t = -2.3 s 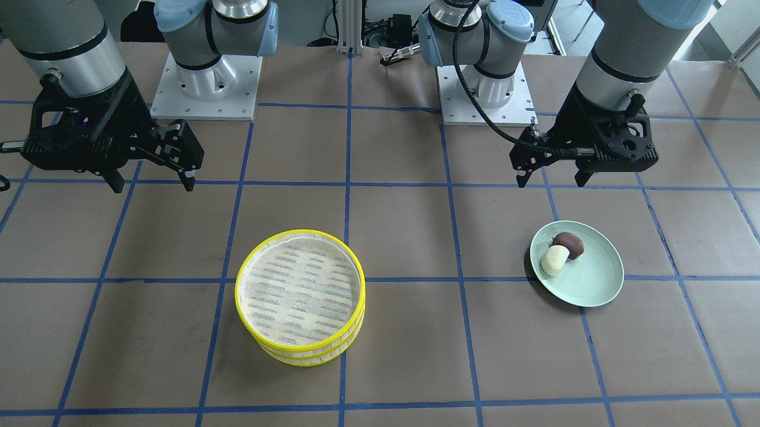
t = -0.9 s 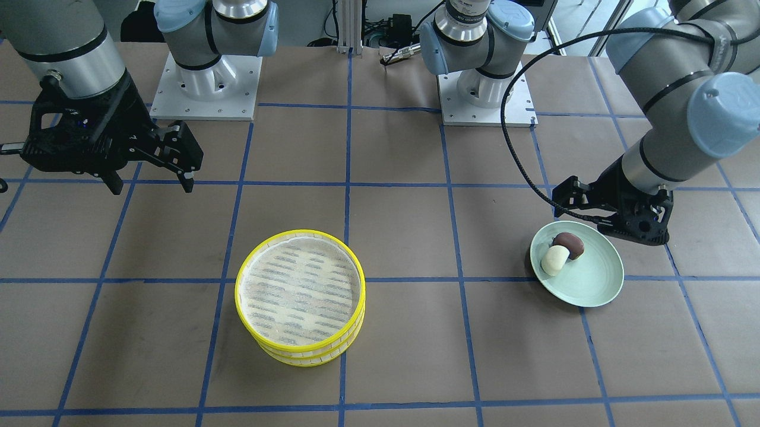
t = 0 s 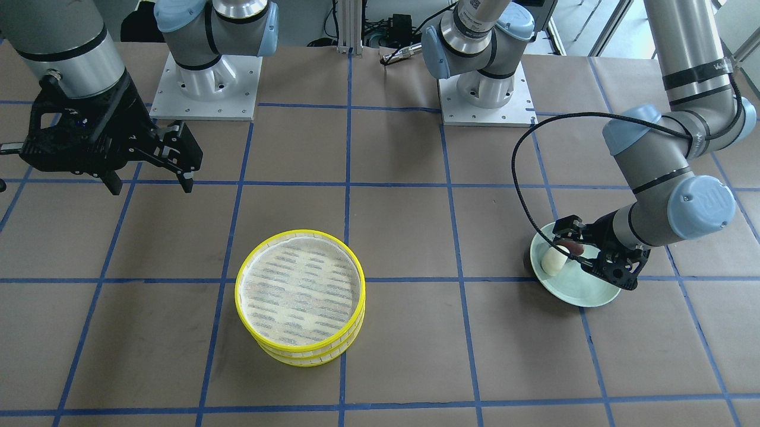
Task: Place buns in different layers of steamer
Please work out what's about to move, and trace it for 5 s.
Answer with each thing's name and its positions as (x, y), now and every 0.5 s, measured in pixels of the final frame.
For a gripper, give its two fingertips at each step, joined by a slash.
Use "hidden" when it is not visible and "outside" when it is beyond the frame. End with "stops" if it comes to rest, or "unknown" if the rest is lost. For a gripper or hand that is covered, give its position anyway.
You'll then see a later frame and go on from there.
yellow-rimmed steamer layer: (300, 295) (300, 295) (300, 295) (300, 295) (300, 295) (300, 295) (300, 295) (300, 295) (300, 298) (300, 303) (272, 293)
white bun: (555, 259) (555, 259) (555, 259) hidden hidden hidden (582, 266) (581, 265) (564, 264) (532, 264) (500, 265)
robot's left gripper: (596, 256)/(557, 238) (593, 266)/(555, 248) (584, 271)/(548, 252) (576, 270)/(542, 252) (574, 269)/(543, 253) (564, 265)/(556, 261) (577, 266)/(572, 264) (588, 261)/(584, 260) (562, 263)/(558, 262) (530, 261)/(526, 260) (504, 258)/(500, 258)
robot's right gripper: (187, 188)/(122, 189) (187, 188)/(122, 189) (188, 189)/(123, 191) (196, 197)/(133, 198) (215, 242)/(159, 239) (248, 275)/(198, 270) (260, 289)/(212, 284) (259, 294)/(217, 290) (248, 294)/(230, 293) (241, 294)/(237, 293) (230, 286)/(225, 285)

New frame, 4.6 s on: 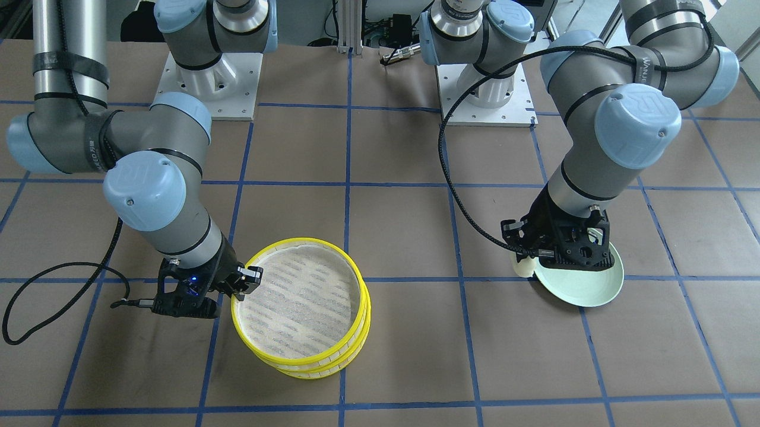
yellow-rimmed steamer layer: (300, 305) (262, 288) (221, 277) (179, 269) (137, 261) (122, 257) (123, 257) (124, 257) (124, 258) (125, 258) (175, 273)
white bun: (524, 264) (491, 265) (446, 274) (395, 285) (344, 297) (320, 301) (311, 300) (306, 300) (320, 308) (335, 316) hidden
robot's left gripper: (524, 259)/(520, 259) (495, 259)/(490, 259) (444, 271)/(440, 270) (360, 280)/(356, 280) (329, 290)/(325, 289) (322, 299)/(317, 299) (338, 300)/(302, 296) (344, 299)/(299, 294) (344, 299)/(298, 293) (406, 288)/(357, 285) (519, 276)/(473, 284)
robot's right gripper: (241, 294)/(237, 294) (215, 280)/(210, 280) (132, 259)/(127, 259) (74, 251)/(68, 251) (55, 249)/(49, 249) (55, 249)/(49, 249) (56, 250)/(50, 249) (57, 249)/(51, 249) (57, 250)/(51, 249) (57, 250)/(52, 250) (93, 254)/(88, 253)

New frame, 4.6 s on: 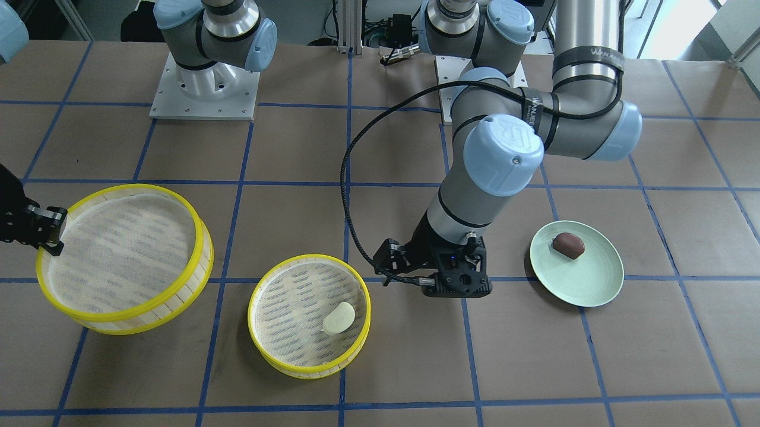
yellow-rimmed steamer layer: (125, 259) (192, 278) (260, 296) (290, 304) (302, 306) stops
brown bun: (568, 244) (568, 244) (568, 244) (568, 244) (568, 244) (568, 244) (567, 244) (566, 244) (569, 247) (567, 254) (557, 266)
robot's left gripper: (436, 283)/(387, 283) (540, 274)/(497, 285) (575, 258)/(543, 279) (582, 237)/(560, 269) (574, 230)/(554, 262) (573, 227)/(553, 257) (574, 227)/(555, 255) (571, 235)/(559, 252) (568, 243)/(565, 247) (578, 251)/(576, 255) (566, 268)/(565, 271)
robot's right gripper: (59, 250)/(53, 250) (115, 256)/(109, 256) (201, 274)/(196, 273) (247, 283)/(243, 281) (248, 283)/(243, 282) (247, 283)/(243, 281) (249, 281)/(245, 280) (249, 281)/(245, 279) (250, 282)/(244, 280) (252, 283)/(242, 279) (254, 284)/(235, 278)

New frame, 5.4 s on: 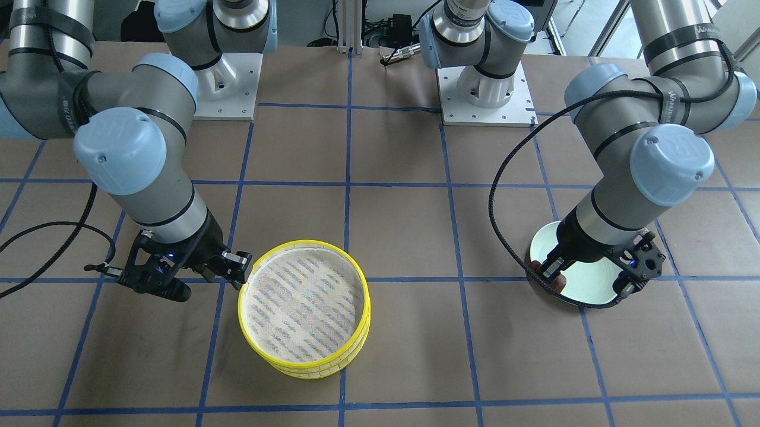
brown bun: (550, 276) (479, 276) (407, 276) (371, 278) (350, 280) (330, 283) (318, 286) (307, 289) stops
robot's left gripper: (544, 273)/(541, 275) (498, 271)/(495, 274) (414, 271)/(410, 273) (332, 265)/(328, 266) (313, 273)/(308, 274) (324, 272)/(292, 278) (335, 264)/(286, 271) (396, 244)/(345, 249) (494, 228)/(442, 230) (559, 200)/(509, 208) (561, 184)/(512, 193)
robot's right gripper: (238, 283)/(214, 276) (183, 255)/(154, 250) (160, 205)/(122, 200) (177, 184)/(116, 178) (179, 180)/(118, 174) (180, 182)/(118, 177) (179, 183)/(118, 178) (180, 187)/(119, 182) (178, 192)/(116, 188) stops

